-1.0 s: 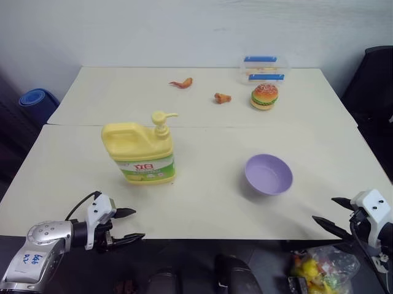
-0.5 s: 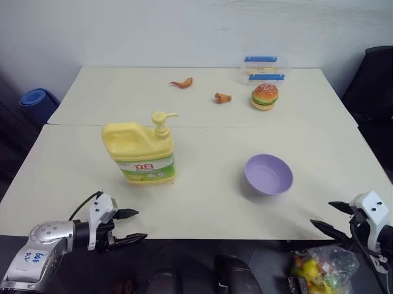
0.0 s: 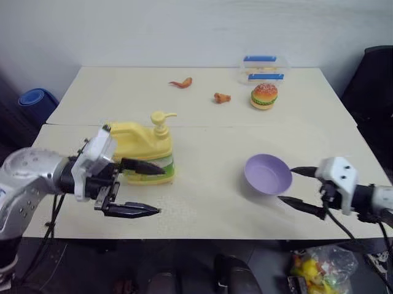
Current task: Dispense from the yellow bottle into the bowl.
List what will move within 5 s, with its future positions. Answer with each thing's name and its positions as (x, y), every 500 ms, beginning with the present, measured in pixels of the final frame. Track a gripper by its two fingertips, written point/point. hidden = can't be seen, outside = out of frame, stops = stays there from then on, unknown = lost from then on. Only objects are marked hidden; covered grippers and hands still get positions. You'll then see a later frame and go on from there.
purple bowl: (268, 175) (268, 174) (268, 173) (265, 164) (208, 123) (190, 115) (177, 112) (176, 113) (177, 113) (177, 113) (181, 118)
left gripper: (166, 172)/(161, 211) (182, 171)/(169, 212) (185, 165)/(173, 204) (183, 137)/(174, 177) (131, 79)/(131, 98) (145, 100)/(144, 106) (148, 111)/(147, 114) (152, 113)/(151, 115) (154, 109)/(153, 112) (152, 110)/(150, 113) (152, 113)/(152, 115)
right gripper: (290, 170)/(277, 197) (261, 179)/(253, 197) (257, 185)/(252, 189) (257, 178)/(253, 181) (206, 137)/(203, 145) (195, 130)/(192, 138) (187, 127)/(186, 137) (187, 128)/(186, 138) (188, 128)/(187, 138) (189, 129)/(189, 138) (192, 133)/(192, 143)

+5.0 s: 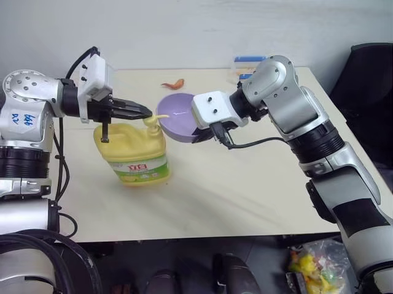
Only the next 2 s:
purple bowl: (181, 118) (201, 135) (221, 152) (239, 162) (240, 162)
left gripper: (152, 113)/(152, 115) (140, 100)/(137, 118) (128, 87)/(123, 121) (126, 102)/(115, 150) (130, 129)/(122, 172)
right gripper: (192, 133)/(192, 143) (209, 150)/(207, 159) (225, 168)/(223, 175) (239, 179)/(236, 185) (255, 155)/(249, 178)

